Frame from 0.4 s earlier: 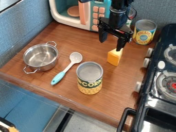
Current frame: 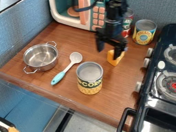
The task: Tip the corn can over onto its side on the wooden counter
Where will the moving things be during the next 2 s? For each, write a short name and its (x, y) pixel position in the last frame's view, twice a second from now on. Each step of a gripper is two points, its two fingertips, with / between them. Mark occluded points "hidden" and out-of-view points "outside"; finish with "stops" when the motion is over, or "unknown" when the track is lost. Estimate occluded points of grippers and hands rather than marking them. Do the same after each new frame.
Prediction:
green and yellow corn can: (90, 78) (90, 78) (89, 78) (93, 80) (96, 82)
black robot gripper: (100, 51)/(115, 60) (83, 39)/(99, 48) (70, 51)/(86, 60) (59, 60)/(74, 70) (52, 66)/(68, 76)

